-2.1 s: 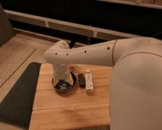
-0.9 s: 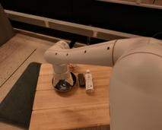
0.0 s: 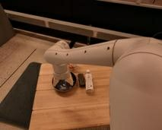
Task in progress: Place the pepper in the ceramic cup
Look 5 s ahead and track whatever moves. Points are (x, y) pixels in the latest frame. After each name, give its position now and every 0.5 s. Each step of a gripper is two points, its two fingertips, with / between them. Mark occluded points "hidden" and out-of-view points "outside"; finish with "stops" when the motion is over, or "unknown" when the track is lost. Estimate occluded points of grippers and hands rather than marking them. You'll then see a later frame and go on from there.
robot's right gripper: (57, 85)/(72, 84) (55, 80)/(70, 76) (55, 68)/(68, 60) (56, 66)/(69, 57) (66, 66)/(77, 57) (66, 62)/(74, 54) (66, 61)/(74, 53) (60, 64)/(65, 55) (58, 67)/(62, 59) (59, 69)/(64, 61) (61, 69)/(66, 62)

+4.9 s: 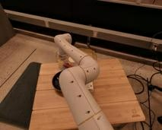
red pepper: (67, 65) (67, 65) (67, 65) (62, 57) (60, 49) (62, 46) (67, 45) (71, 48) (70, 47) (68, 47) (67, 49)
robot's right gripper: (61, 69)/(66, 62) (63, 69)/(67, 64) (65, 67)/(65, 66) (60, 58)/(60, 58) (54, 51)/(55, 51) (65, 44)/(66, 44) (69, 44)/(70, 43) (70, 49)/(70, 49) (67, 51)/(68, 50) (67, 48)/(67, 47) (66, 50)/(66, 49)

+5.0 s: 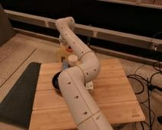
red pepper: (67, 49) (68, 51) (68, 52) (68, 53) (68, 52) (68, 51) (67, 51) (67, 52) (68, 55) (72, 57) (71, 56)
robot's right gripper: (66, 50)/(66, 49) (66, 52)/(67, 51) (66, 52)/(67, 51) (68, 55)/(68, 54) (69, 53)/(69, 53) (66, 52)/(67, 51) (66, 53)/(66, 52) (65, 52)/(65, 51) (65, 56)/(65, 56) (70, 56)/(70, 56) (68, 56)/(69, 55)

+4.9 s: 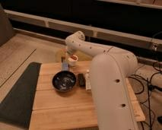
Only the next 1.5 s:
red pepper: (72, 56) (70, 55) (68, 54) (66, 55)
robot's right gripper: (69, 56)/(69, 55) (68, 55)/(69, 54) (65, 56)/(66, 55) (63, 58)/(67, 52)

